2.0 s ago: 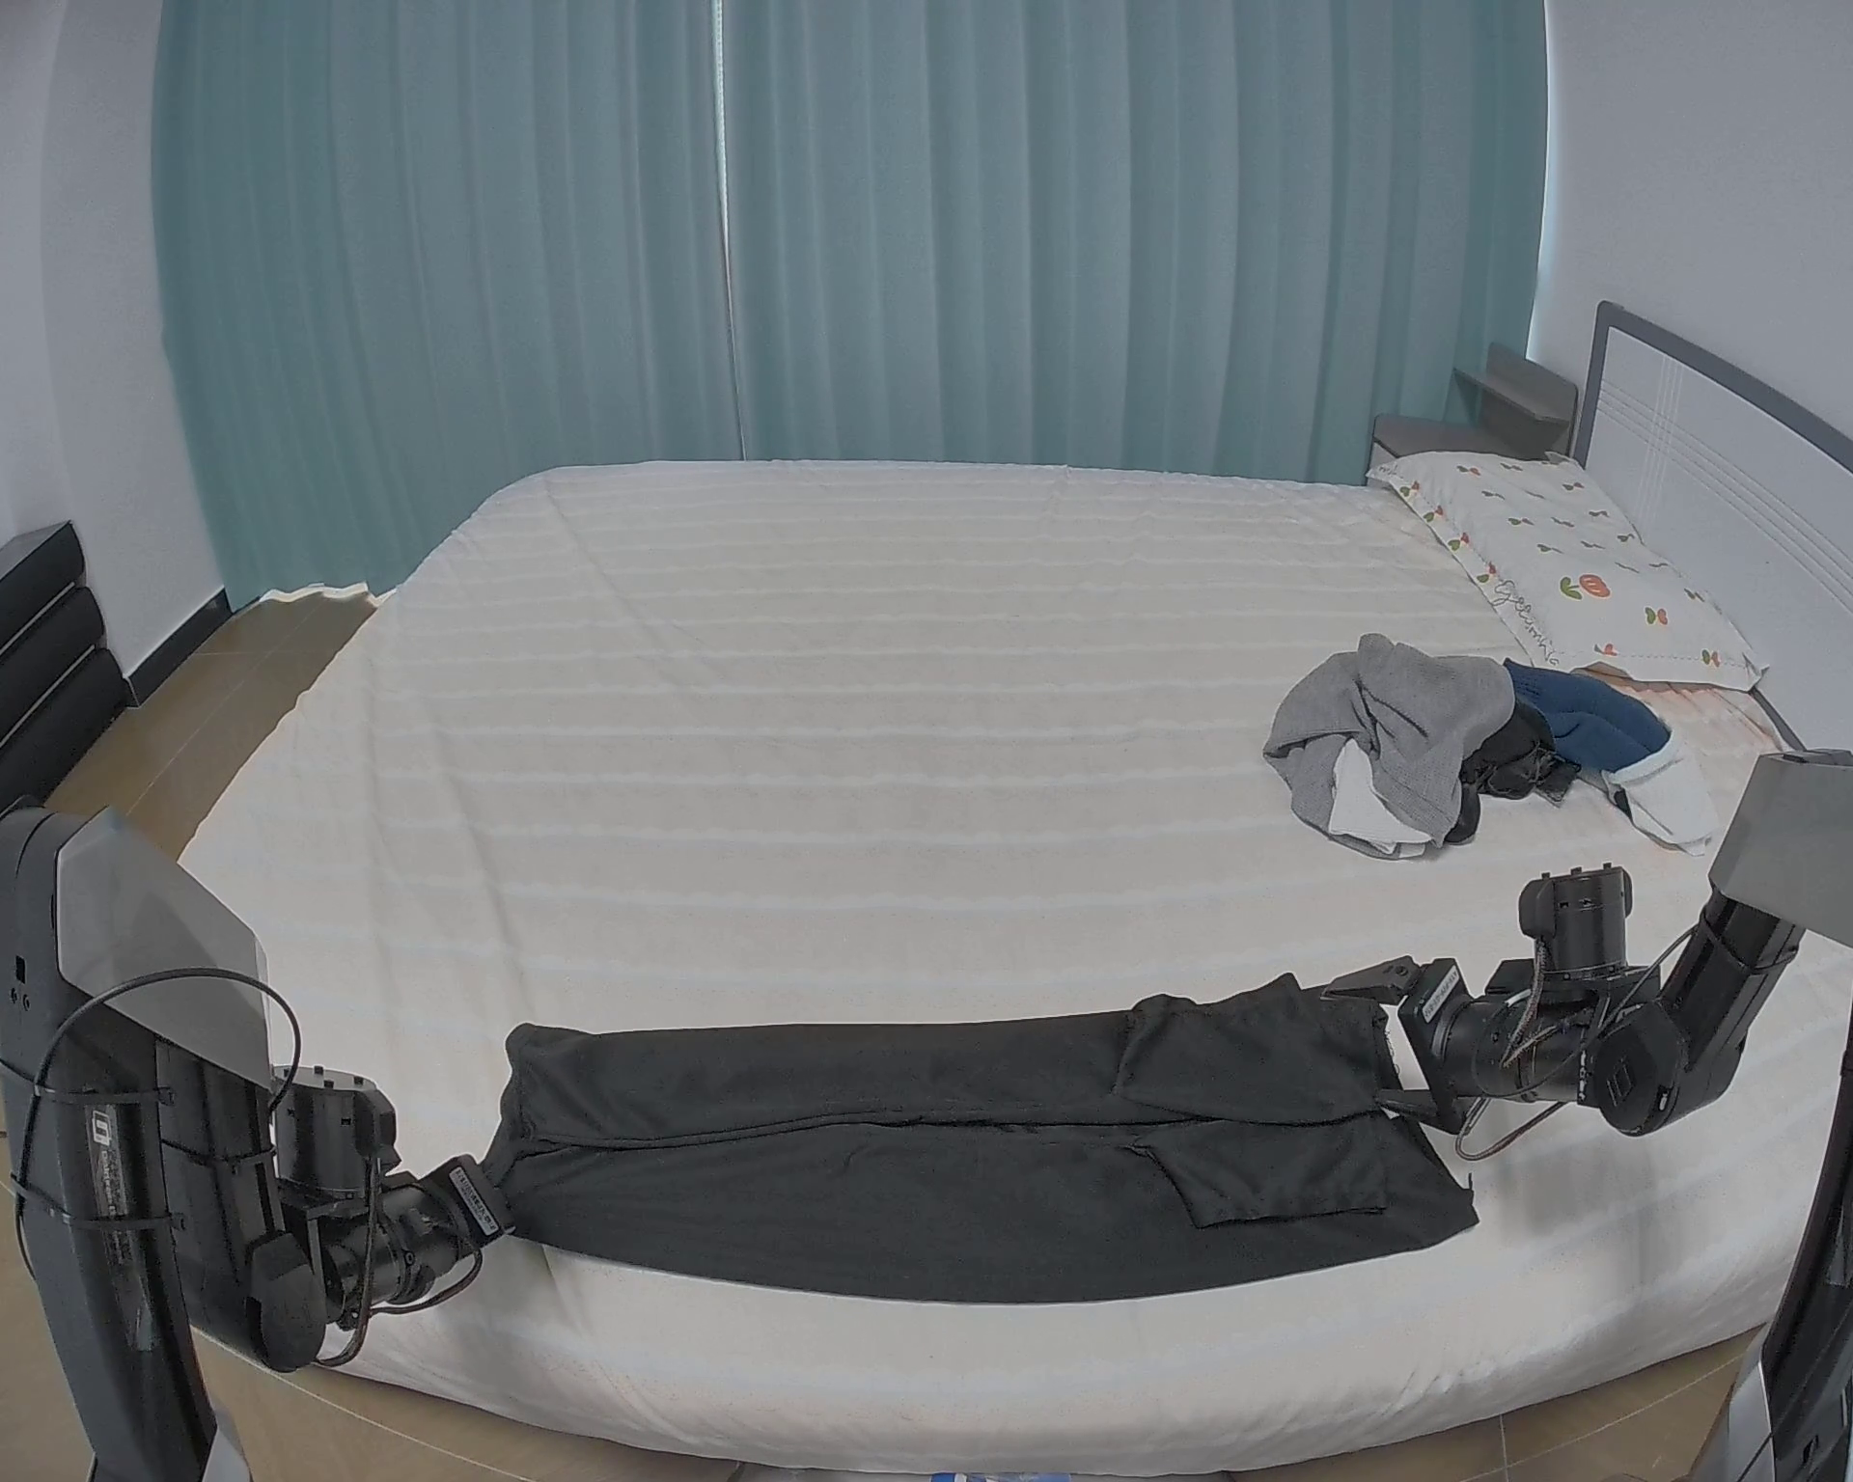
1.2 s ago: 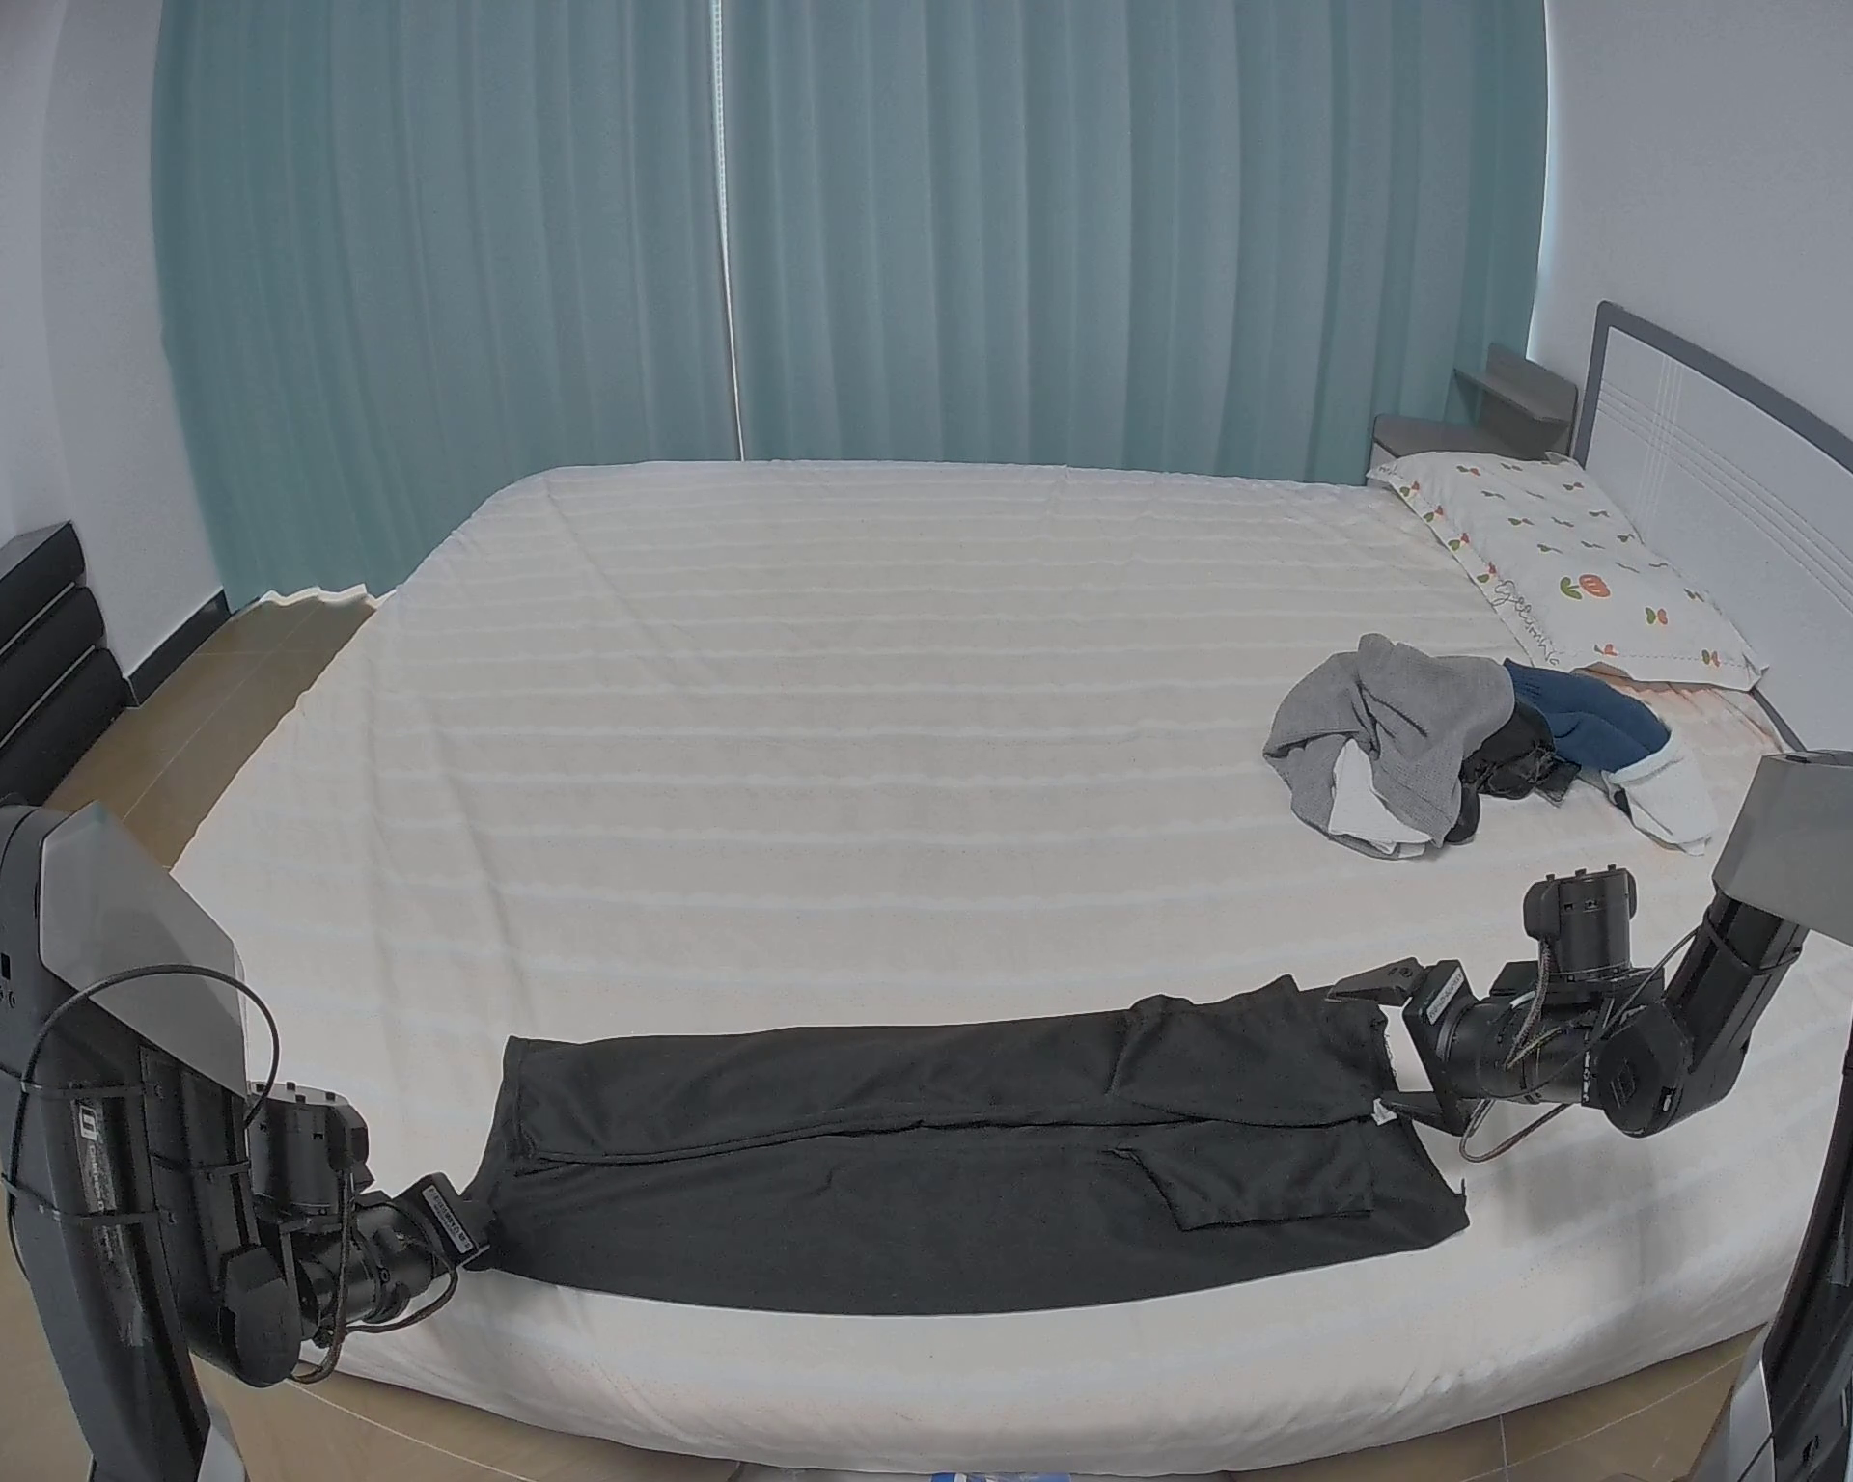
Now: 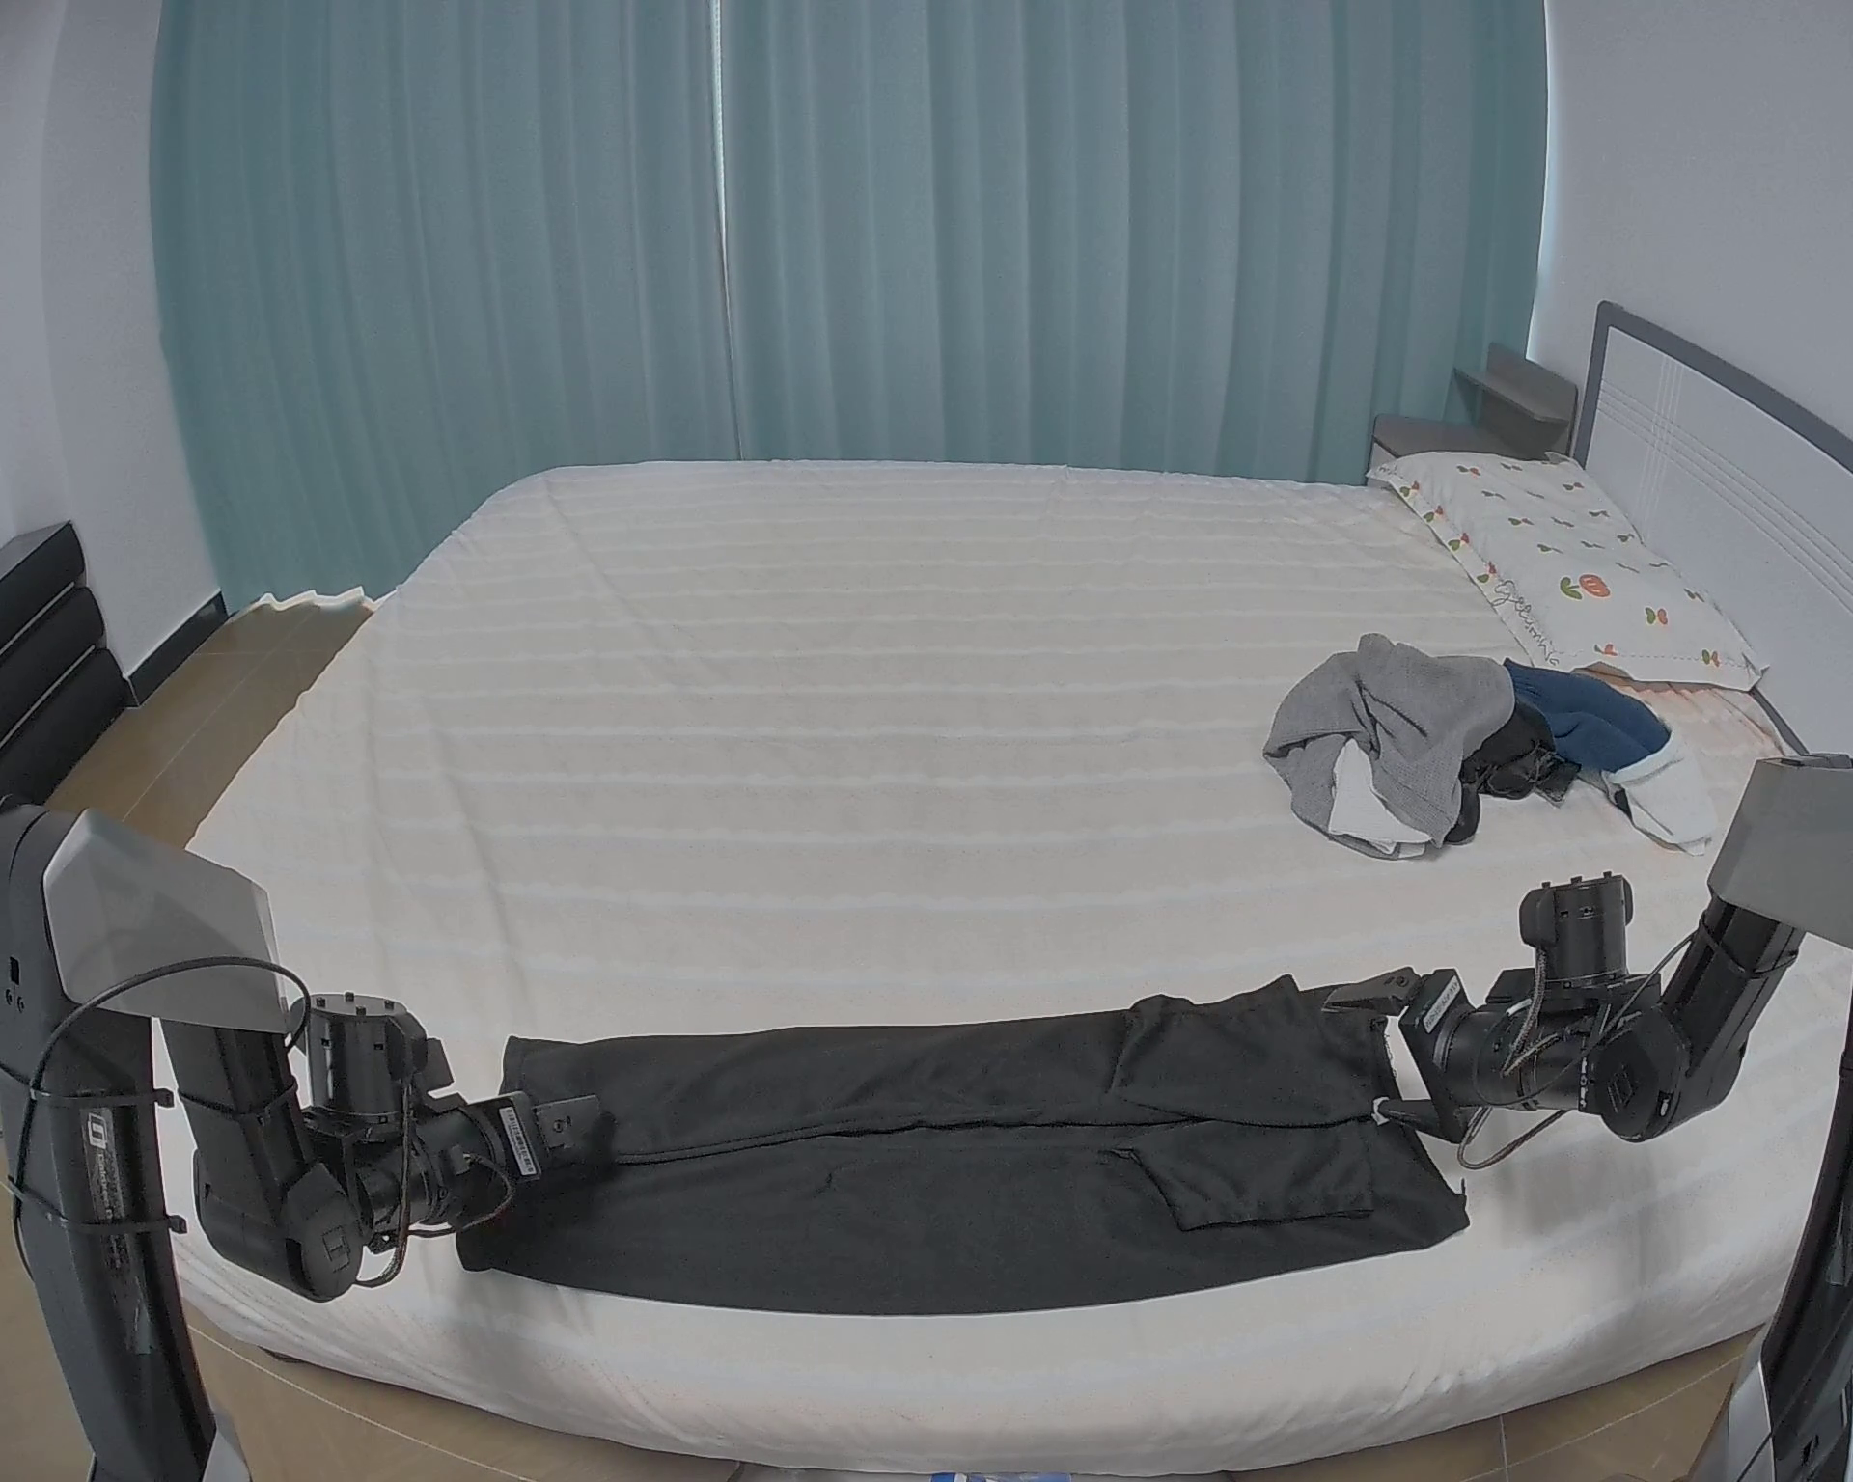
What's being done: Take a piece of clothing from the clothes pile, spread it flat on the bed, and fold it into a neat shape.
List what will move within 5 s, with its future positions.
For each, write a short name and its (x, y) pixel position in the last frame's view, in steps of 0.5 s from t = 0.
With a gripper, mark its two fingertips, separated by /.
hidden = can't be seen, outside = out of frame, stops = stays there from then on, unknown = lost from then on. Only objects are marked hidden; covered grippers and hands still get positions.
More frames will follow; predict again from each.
black long-sleeved garment: (979, 1161) (979, 1161) (979, 1158) (970, 1097) (968, 1092) (961, 1089) (927, 1091) (872, 1092) (825, 1095) (825, 1102) (827, 1080)
robot's left gripper: (484, 1127)/(590, 1105) (532, 1118)/(542, 1116) (531, 1099)/(538, 1097) (534, 1068)/(541, 1065) (551, 1048)/(558, 1045) (561, 1022)/(568, 1019) (643, 987)/(651, 984) (807, 954)/(816, 950) (913, 964)/(922, 959) (870, 1020)/(1003, 955) (741, 1116)/(860, 1032)

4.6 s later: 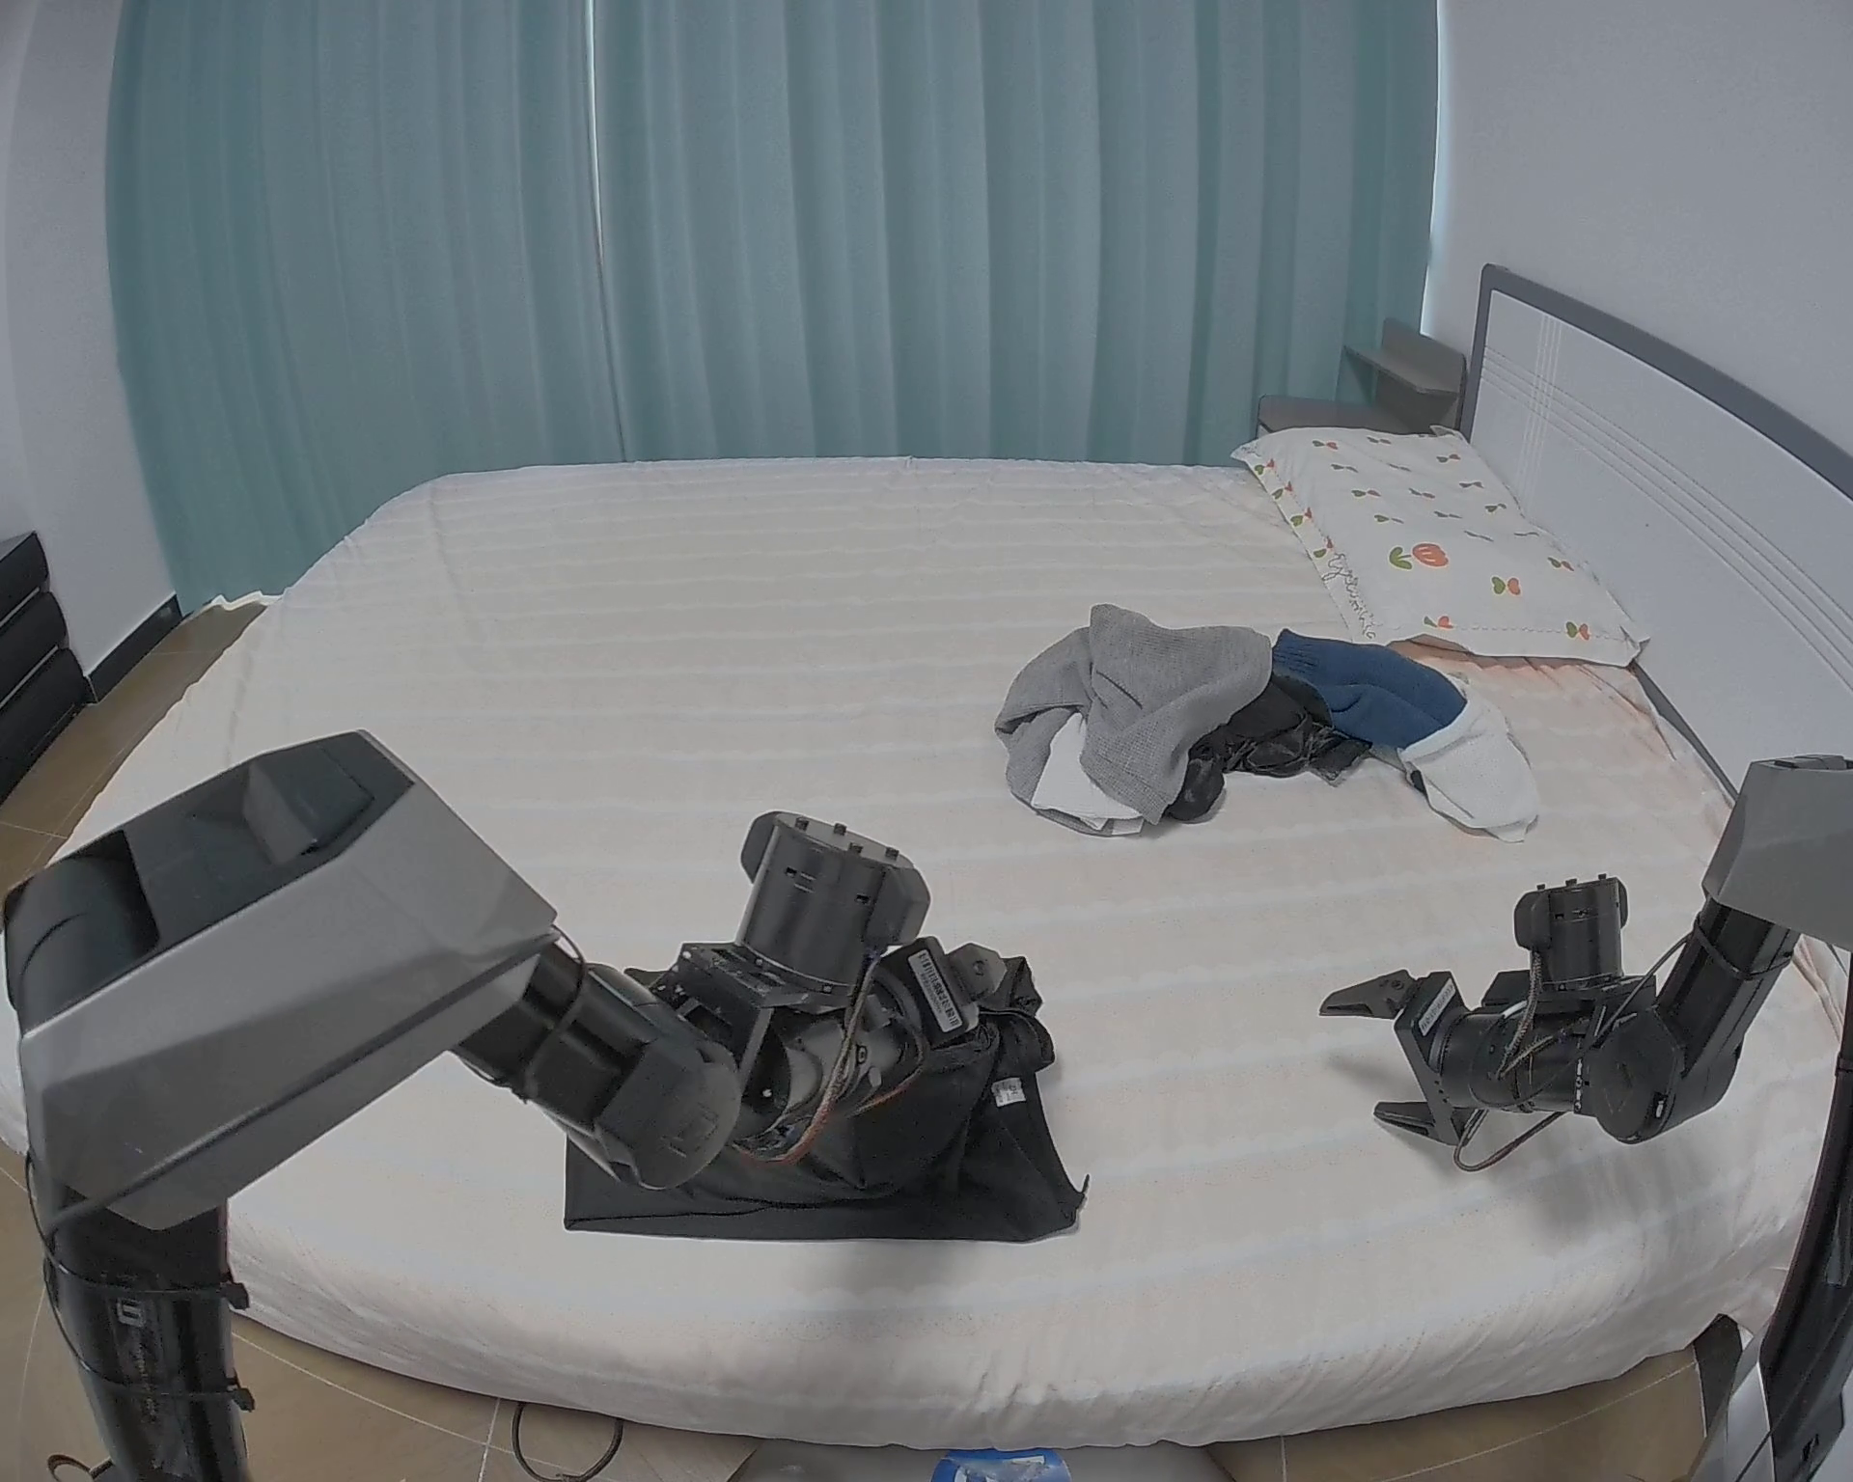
black long-sleeved garment: (825, 1103) (828, 1074) (830, 1045) (901, 1040) (1021, 1042) (1055, 1050) (1063, 1057) (1063, 1058) (1063, 1068) (1065, 1088) (1068, 1109)
robot's left gripper: (848, 1033)/(981, 966) (732, 1117)/(842, 1029) (650, 1107)/(733, 1009) (619, 1099)/(680, 994) (619, 1109)/(681, 1005) (621, 1114)/(685, 1012) stops
robot's right gripper: (1330, 995)/(1380, 1095) (1321, 985)/(1374, 1084) (1223, 975)/(1311, 1058) (1082, 964)/(1206, 1004) (1060, 992)/(1195, 1002) (1139, 1020)/(1270, 1009) (1244, 1048)/(1369, 1047) (1309, 1064)/(1423, 1072) (1177, 948)/(1282, 1004) (1090, 1001)/(1196, 1066) (1099, 955)/(1200, 1021)

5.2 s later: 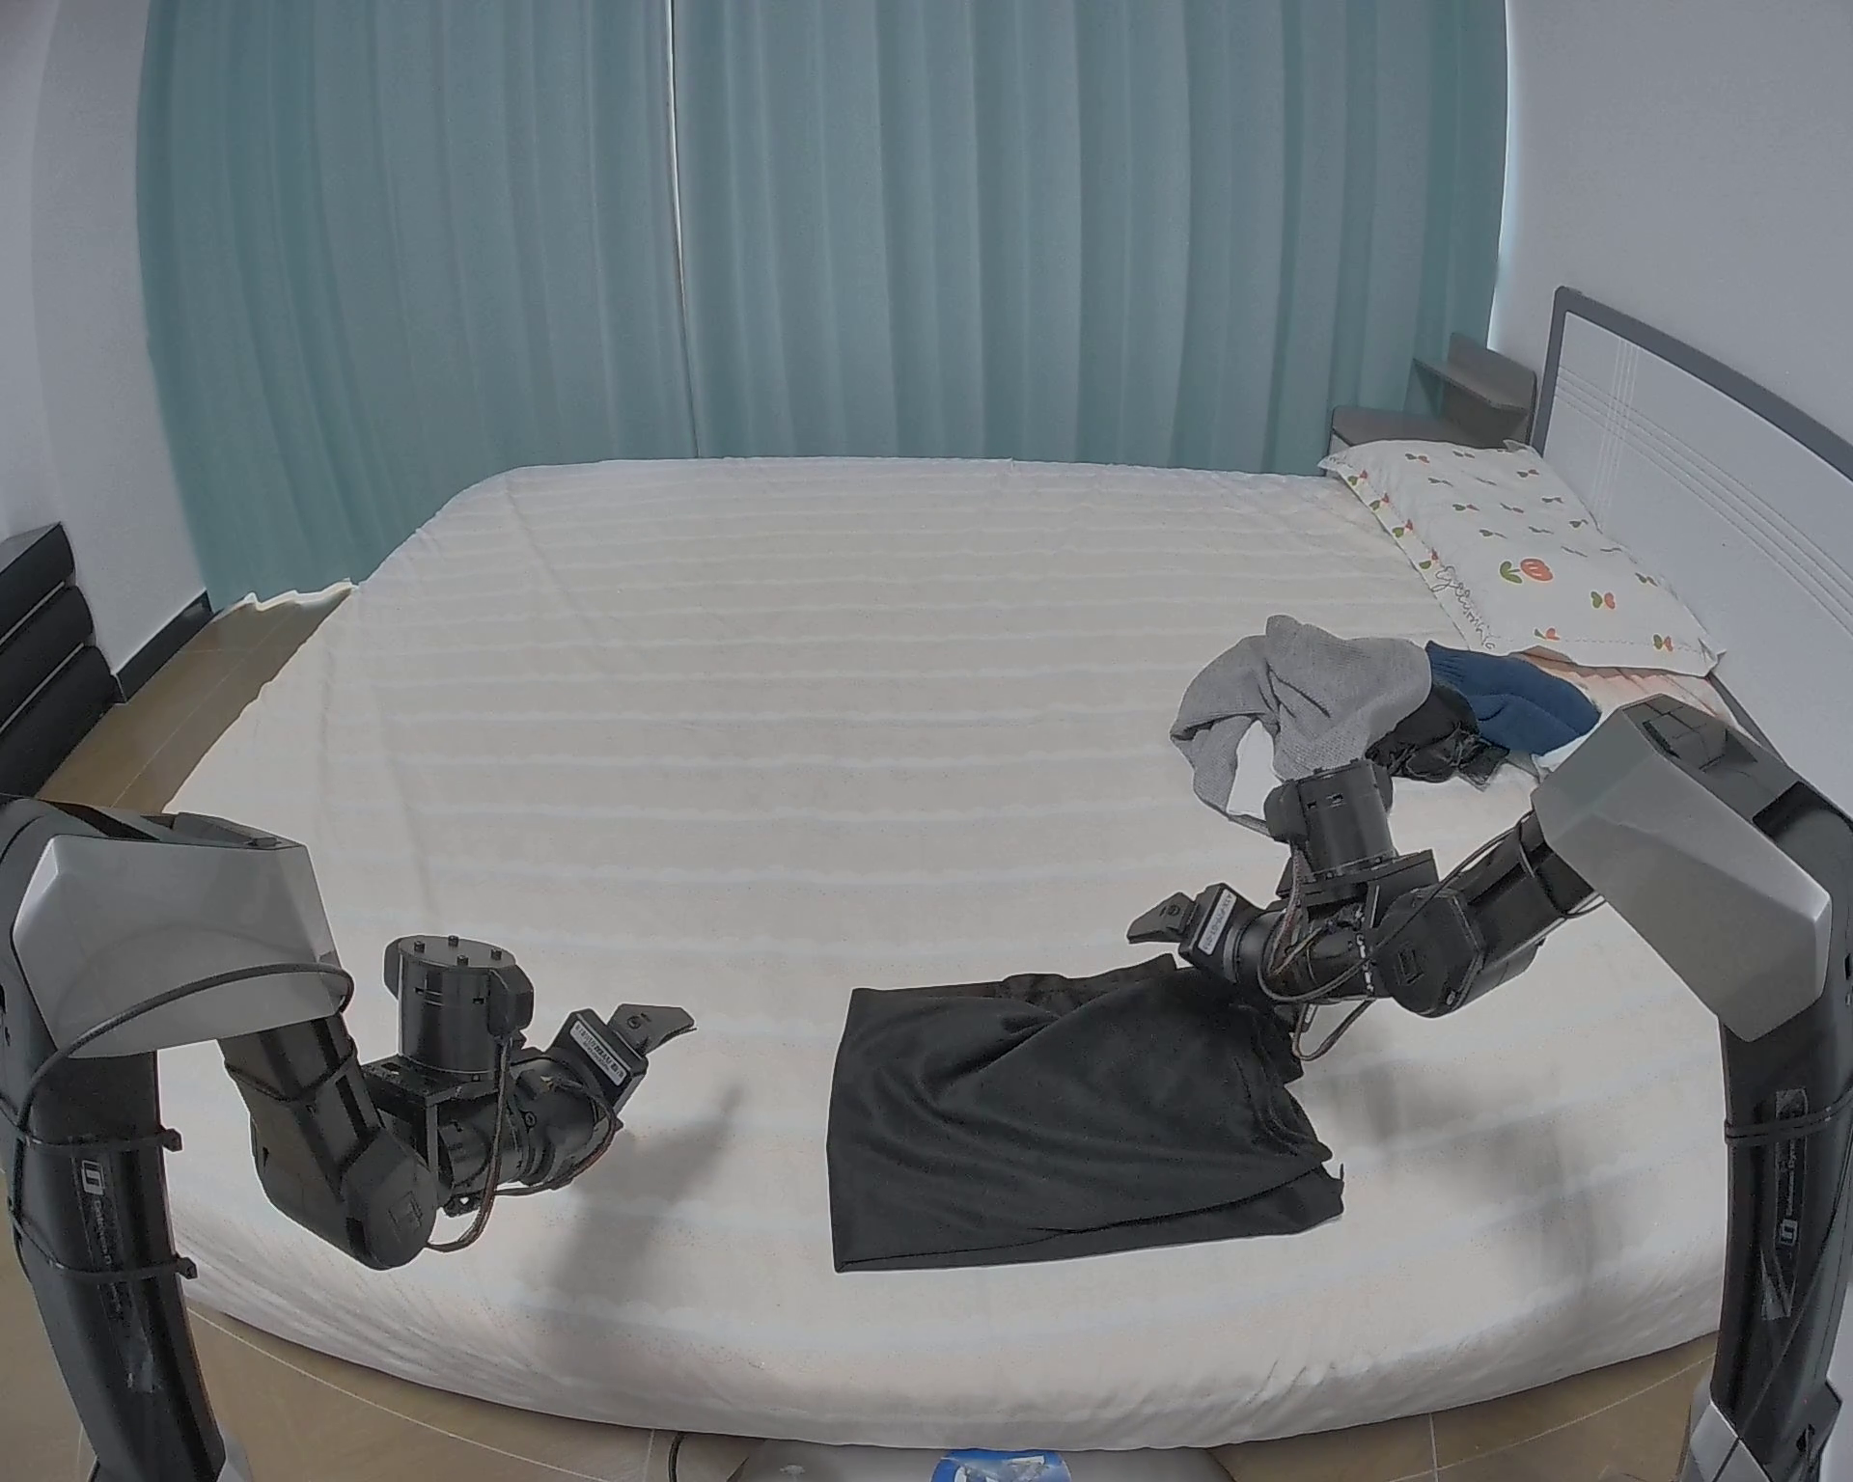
robot's left gripper: (617, 1119)/(686, 1023) (617, 1120)/(687, 1023) (617, 1120)/(687, 1024) (618, 1115)/(687, 1018) (681, 1050)/(757, 951) (827, 991)/(920, 906) (830, 1000)/(923, 922) (844, 1016)/(941, 951) (857, 972)/(862, 968) (832, 980)/(837, 976) (820, 981)/(825, 977)
robot's right gripper: (1143, 918)/(1238, 985) (1203, 913)/(1298, 965) (1234, 953)/(1242, 957) (1258, 959)/(1267, 964) (1227, 916)/(1304, 987) (1231, 912)/(1299, 994) (1220, 927)/(1283, 1014) (1217, 931)/(1281, 1018) (1221, 904)/(1283, 989) (1207, 893)/(1271, 973) (1190, 897)/(1254, 967)

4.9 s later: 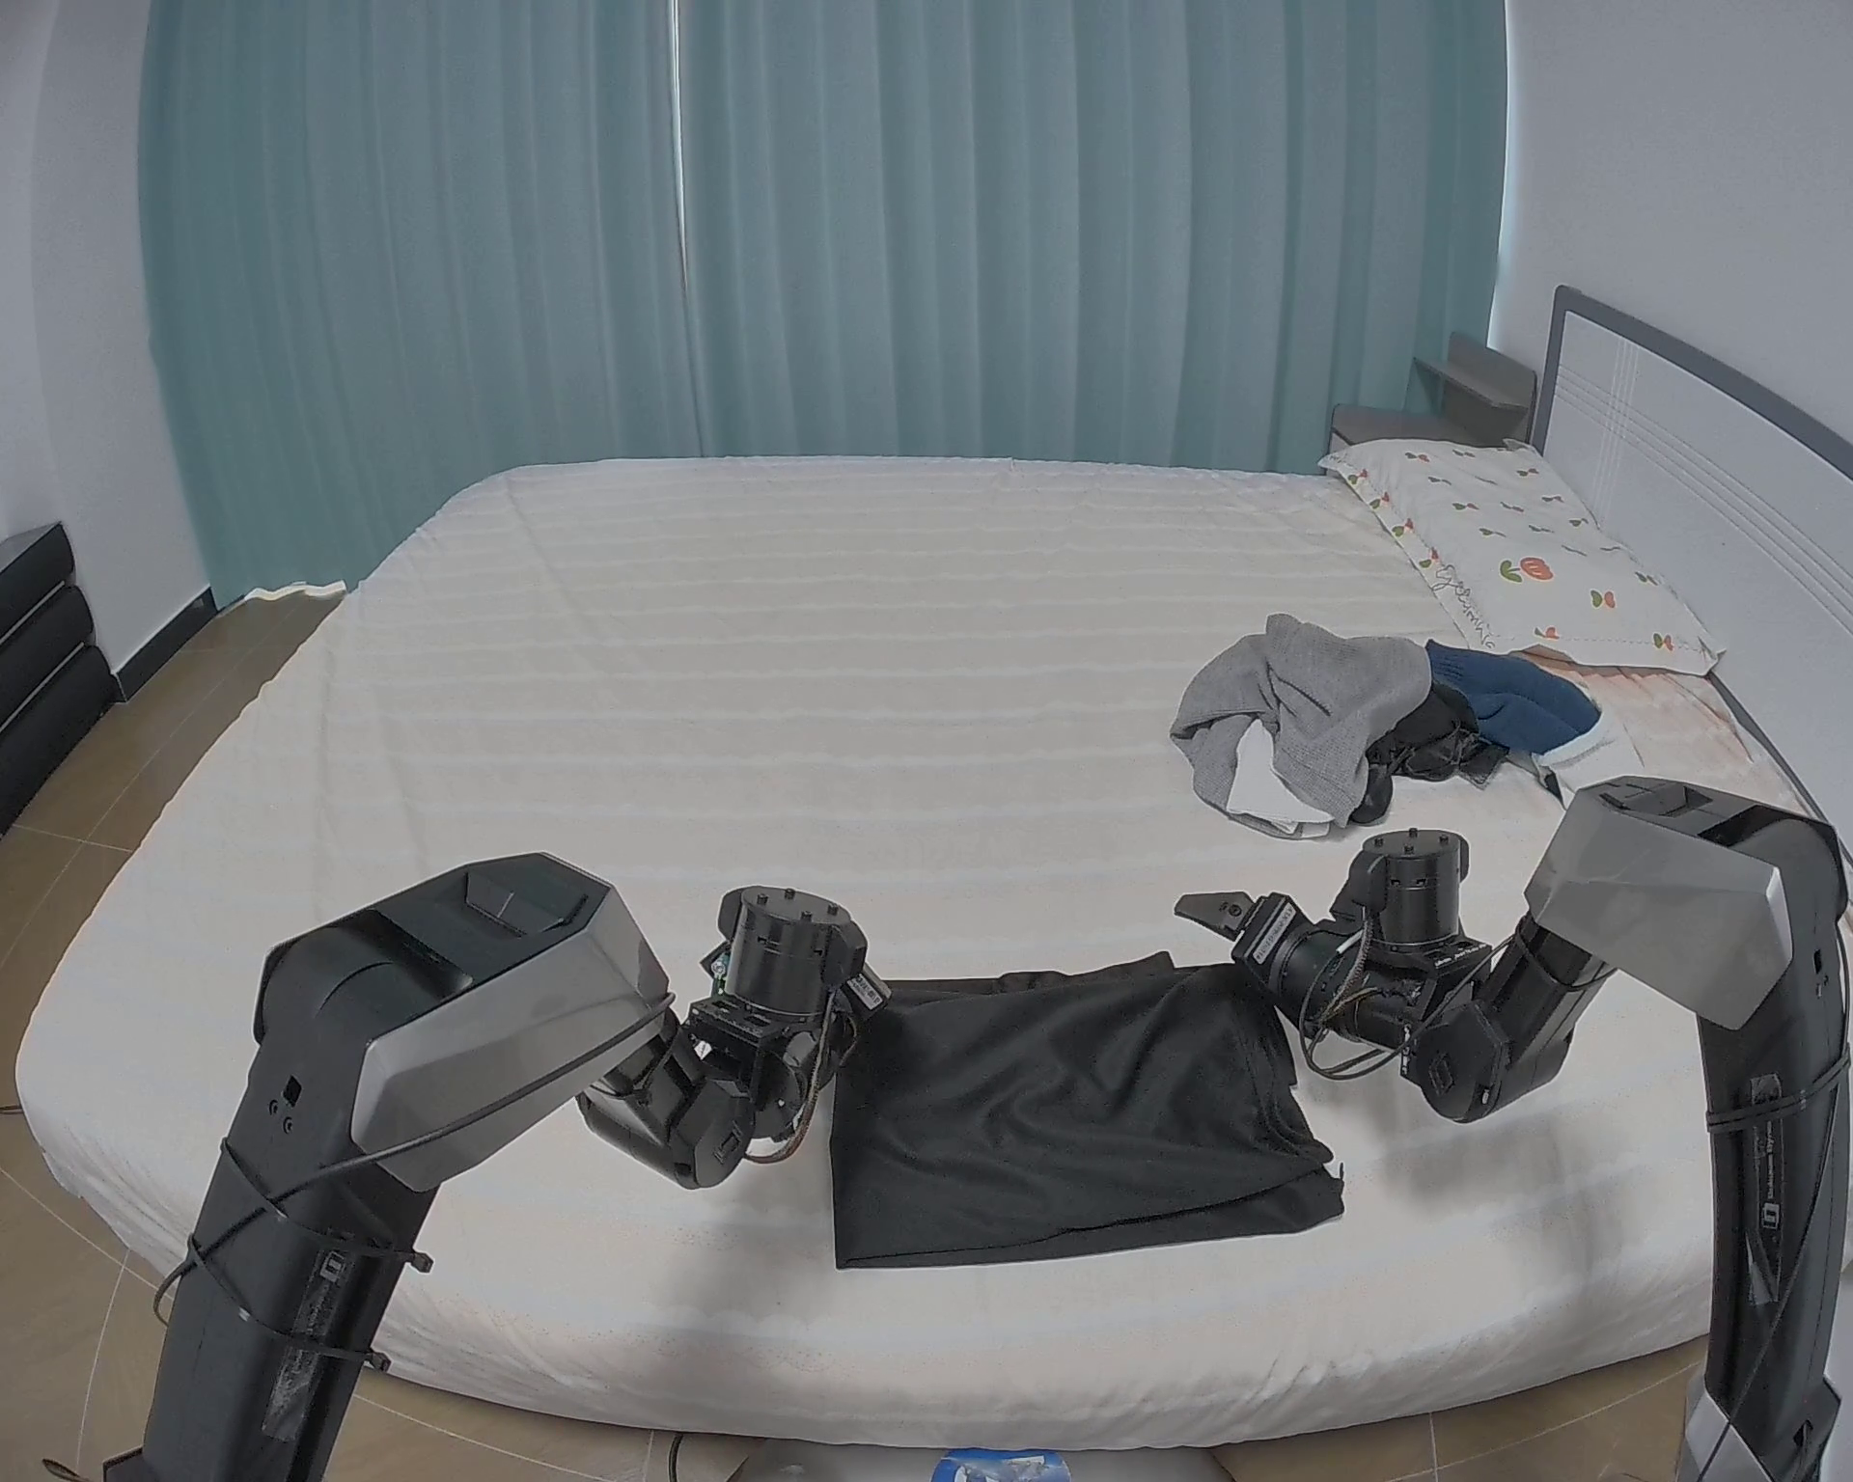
robot's left gripper: (821, 981)/(826, 977) (814, 982)/(819, 978) (812, 982)/(817, 978) (773, 1013)/(860, 944) (774, 1053)/(865, 972) stops
robot's right gripper: (1189, 892)/(1255, 966) (1255, 933)/(1258, 937) (1266, 931)/(1269, 936) (1245, 904)/(1302, 974) (1265, 1013)/(1336, 1075) (1259, 1075)/(1335, 1121) (1319, 1134)/(1323, 1136) (1345, 1142)/(1349, 1143) (1303, 1118)/(1359, 1134) (1259, 1104)/(1341, 1128) (1303, 1131)/(1308, 1133)

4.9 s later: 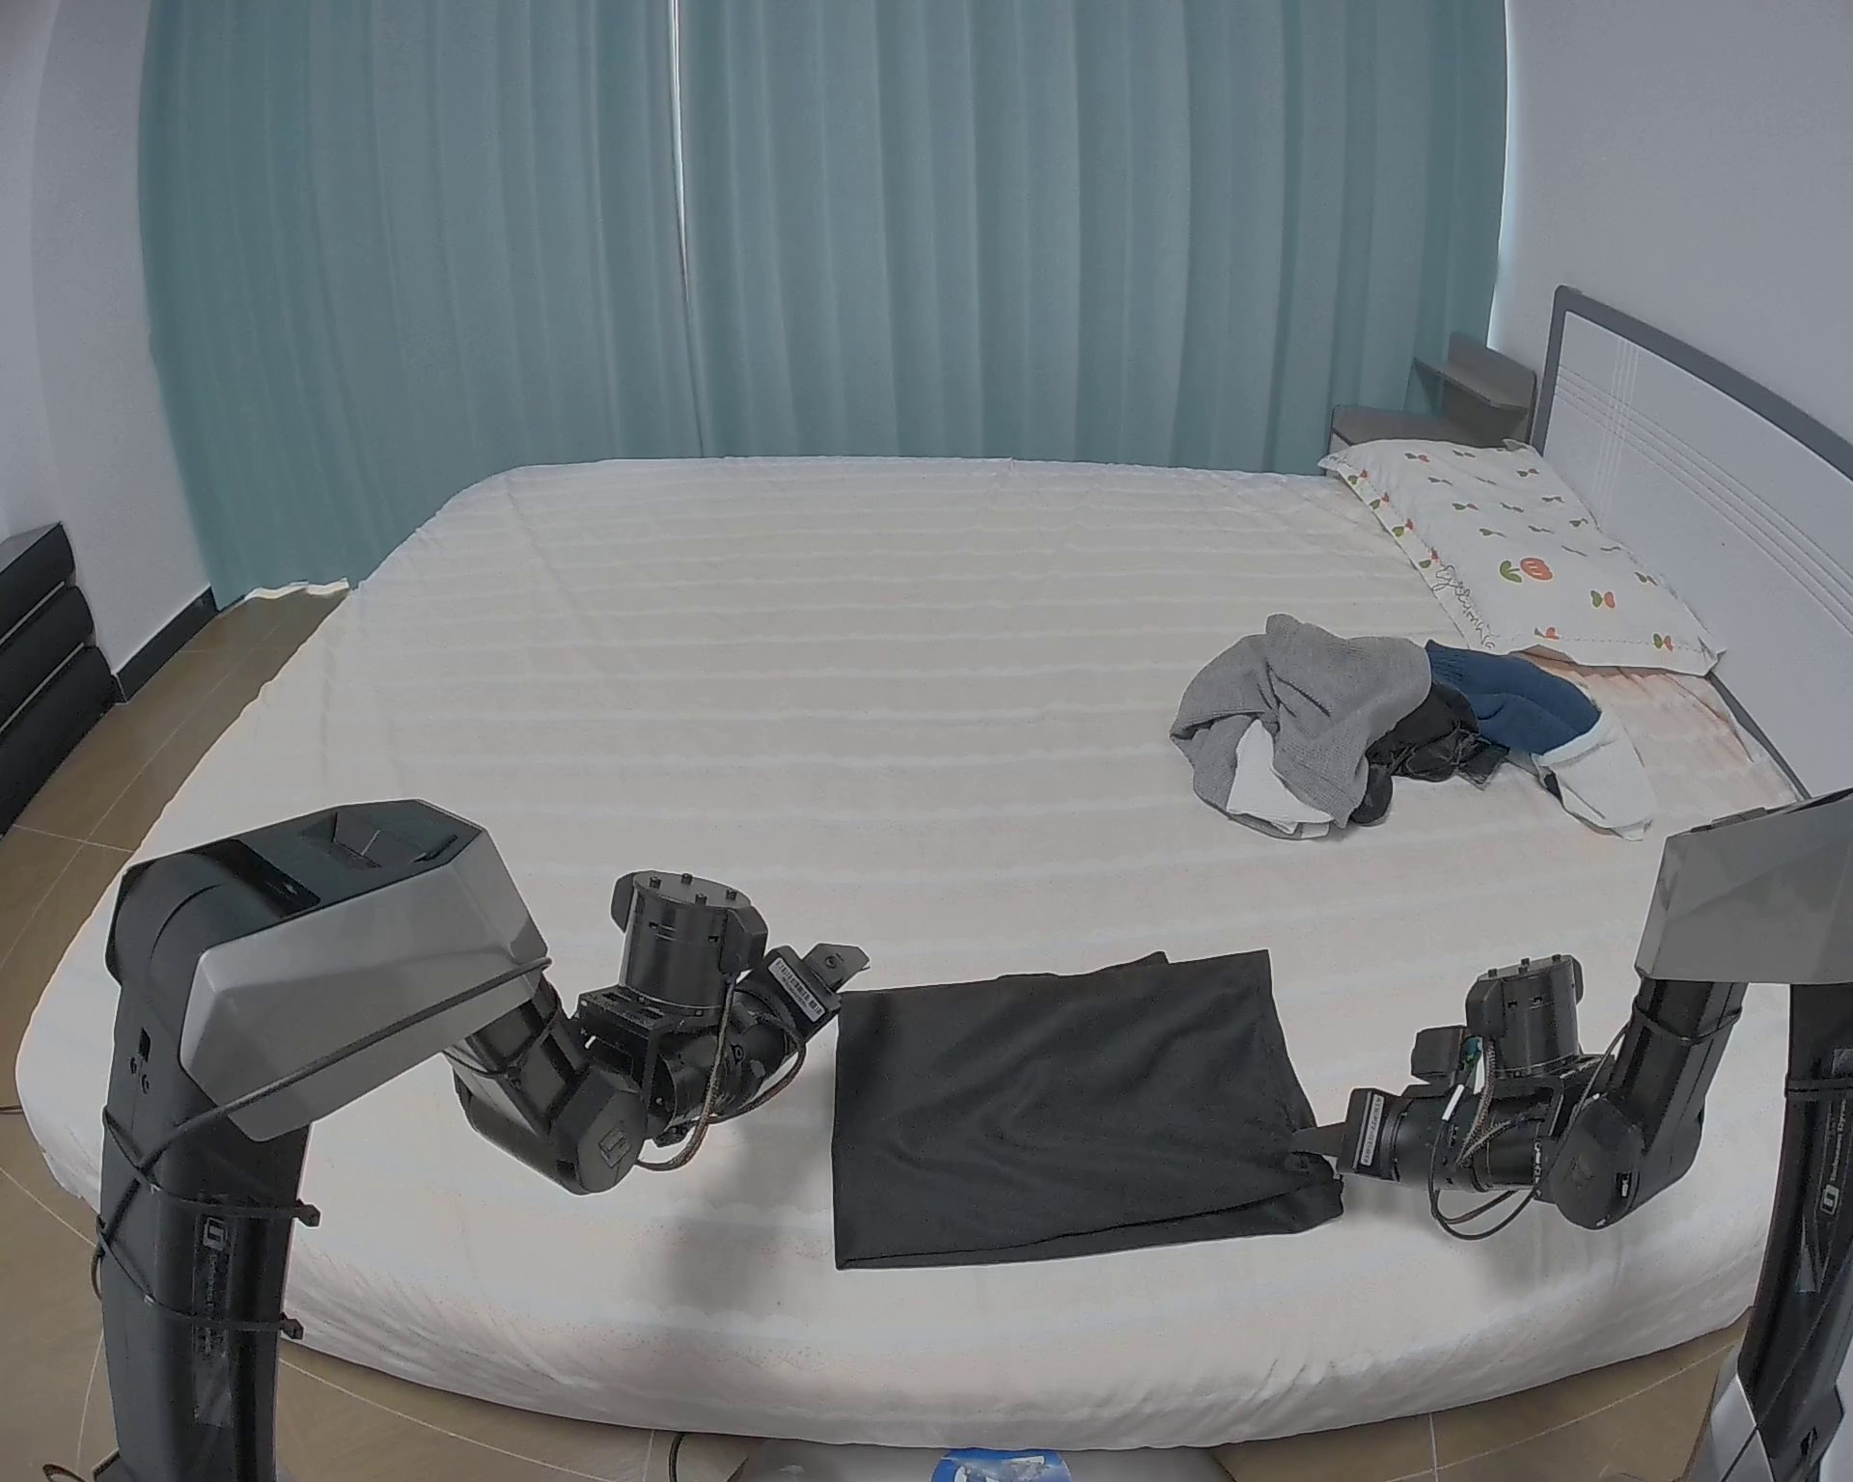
robot's left gripper: (768, 1046)/(857, 961) (766, 1046)/(856, 962) (766, 1048)/(855, 963) (767, 1050)/(858, 968) (766, 1048)/(855, 965) (766, 1048)/(855, 964) (809, 1001)/(895, 918) (842, 1012)/(932, 936) (849, 1011)/(918, 960) (857, 983)/(863, 978) (857, 986)/(863, 982)
robot's right gripper: (1299, 1127)/(1304, 1128) (1318, 1142)/(1323, 1143) (1284, 1078)/(1365, 1108) (1229, 941)/(1309, 993) (1216, 934)/(1269, 971) (1269, 942)/(1274, 945) stops

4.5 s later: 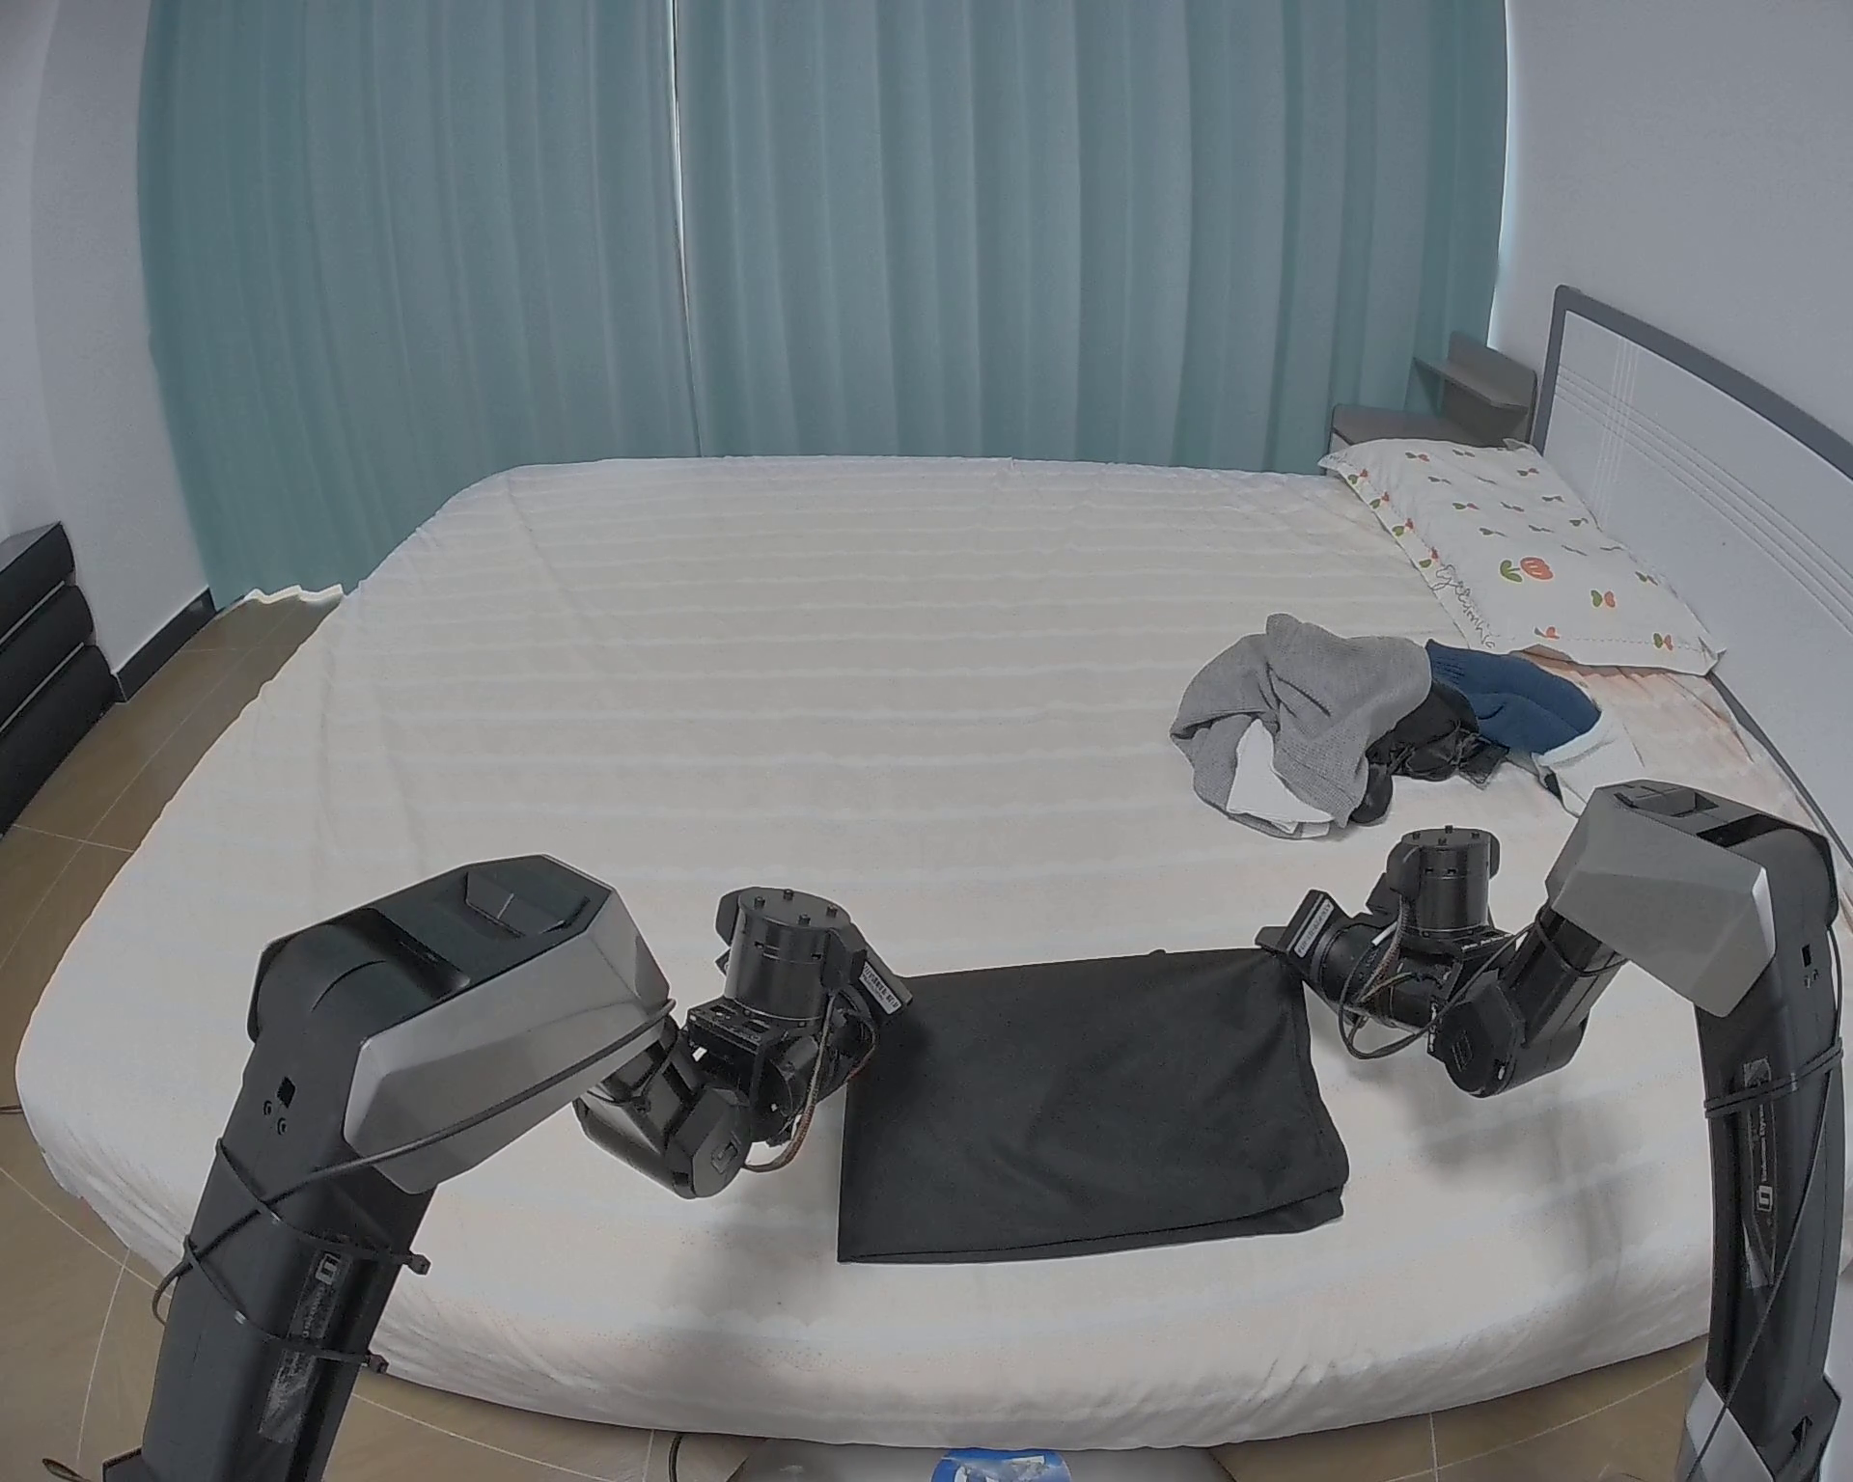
black long-sleeved garment: (1083, 1106) (1081, 1109) (1080, 1106) (1077, 1079) (1075, 1052) (1074, 1032) stops
robot's left gripper: (857, 983)/(863, 978) (857, 986)/(863, 982) (827, 1010)/(895, 959) (797, 1039)/(891, 966) (783, 1047)/(880, 969) (801, 1056)/(902, 979) (829, 1038)/(934, 971) (843, 1043)/(946, 979) (874, 1012)/(881, 1008) stops
robot's right gripper: (1266, 923)/(1270, 928) (1261, 930)/(1265, 934) (1242, 924)/(1265, 946) (1268, 880)/(1330, 951) (1308, 908)/(1349, 1011) (1303, 939)/(1343, 1038) stops

